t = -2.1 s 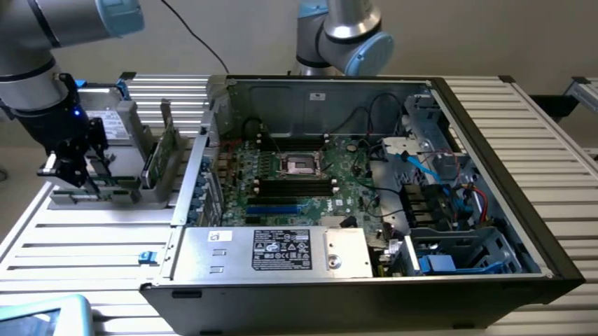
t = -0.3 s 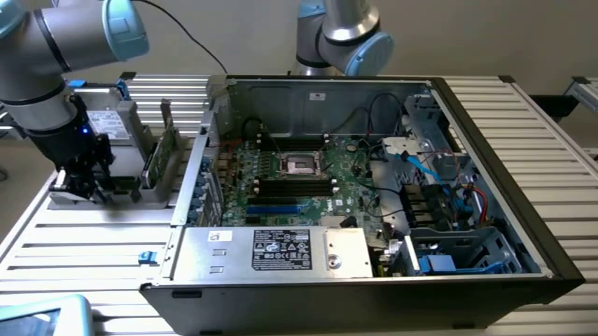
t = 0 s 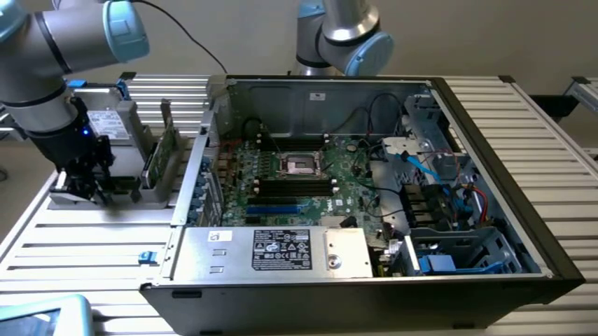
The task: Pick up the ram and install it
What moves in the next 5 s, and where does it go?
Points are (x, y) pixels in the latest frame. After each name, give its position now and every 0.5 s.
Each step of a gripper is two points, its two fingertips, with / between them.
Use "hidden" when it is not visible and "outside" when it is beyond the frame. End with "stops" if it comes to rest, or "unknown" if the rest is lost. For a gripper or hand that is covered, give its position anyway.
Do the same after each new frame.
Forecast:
green RAM stick: (94, 196) (94, 196) (94, 196) (93, 195) (91, 191) (89, 187) (86, 184) (80, 176) (73, 167) (66, 158) (60, 149)
gripper: (109, 191)/(101, 203) (108, 191)/(100, 204) (107, 190)/(99, 202) (106, 189)/(99, 200) (105, 193)/(103, 196) (103, 190)/(102, 192) (97, 182)/(96, 184) (91, 174)/(90, 175) (85, 165)/(84, 166) (79, 155)/(77, 157) (73, 147)/(72, 149)

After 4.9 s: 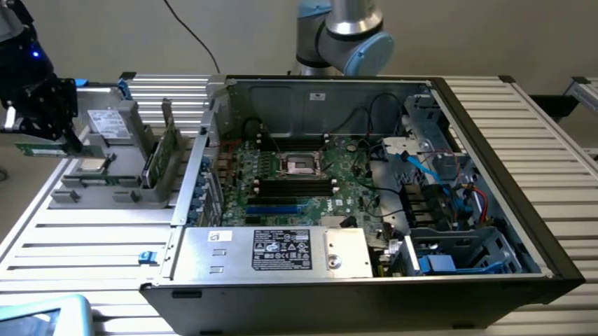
green RAM stick: (60, 150) (59, 144) (58, 139) (60, 137) (62, 134) (67, 132) (76, 126) (83, 119) (95, 115) (106, 111) (118, 108)
gripper: (74, 149)/(73, 150) (70, 141)/(69, 143) (73, 137)/(71, 138) (77, 133)/(76, 135) (78, 133)/(77, 134) (84, 132)/(83, 133) (91, 124)/(90, 126) (101, 118)/(100, 120) (113, 113)/(112, 115) (124, 110)/(123, 111) (136, 106)/(135, 108)

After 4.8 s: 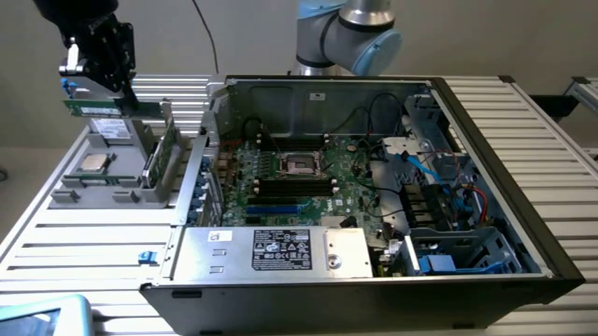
green RAM stick: (113, 109) (126, 107) (140, 104) (155, 101) (171, 99) (188, 99) (205, 99) (221, 99) (238, 98) (255, 98) (272, 98)
gripper: (131, 108)/(131, 109) (143, 105)/(142, 106) (158, 102)/(157, 104) (174, 100)/(173, 101) (190, 98)/(189, 100) (207, 98)/(206, 99) (223, 98)/(223, 99) (239, 98)/(239, 99) (256, 98)/(256, 99) (273, 97)/(273, 99) (289, 96)/(289, 98)

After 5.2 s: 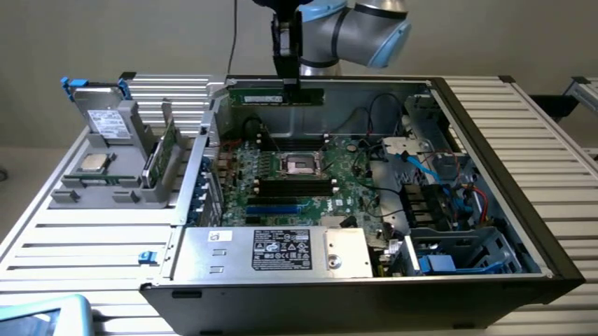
green RAM stick: (277, 97) (285, 94) (292, 91) (298, 89) (298, 89) (298, 89) (298, 89) (297, 89) (295, 92) (294, 97) (295, 103)
gripper: (293, 95)/(293, 96) (301, 90)/(301, 91) (307, 89)/(307, 91) (313, 87)/(313, 88) (312, 86)/(313, 88) (312, 86)/(312, 88) (312, 86)/(312, 88) (311, 87)/(311, 88) (309, 89)/(309, 90) (309, 93)/(309, 95) (309, 100)/(309, 101)

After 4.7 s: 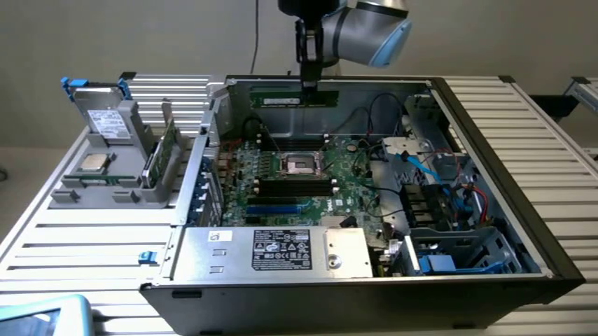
green RAM stick: (294, 99) (295, 105) (296, 110) (297, 116) (297, 120) (297, 125) (296, 130) (296, 134) (296, 139) (296, 144) (296, 148)
gripper: (309, 96)/(309, 97) (309, 102)/(310, 103) (310, 107)/(311, 109) (311, 113)/(311, 114) (311, 118)/(311, 120) (311, 123)/(311, 125) (311, 128)/(311, 129) (311, 132)/(311, 133) (310, 136)/(311, 138) (310, 141)/(310, 142) (310, 146)/(310, 147)

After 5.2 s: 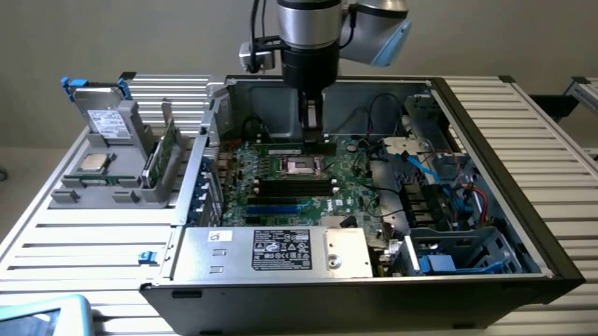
green RAM stick: (296, 150) (296, 154) (296, 158) (296, 162) (296, 166) (295, 170) (295, 172) stops
gripper: (310, 148)/(310, 149) (309, 152)/(310, 153) (309, 156)/(309, 157) (309, 159)/(309, 161) (309, 163)/(309, 164) (308, 167)/(308, 168) (308, 169)/(308, 171) (308, 169)/(308, 171) (308, 171)/(308, 172) stops

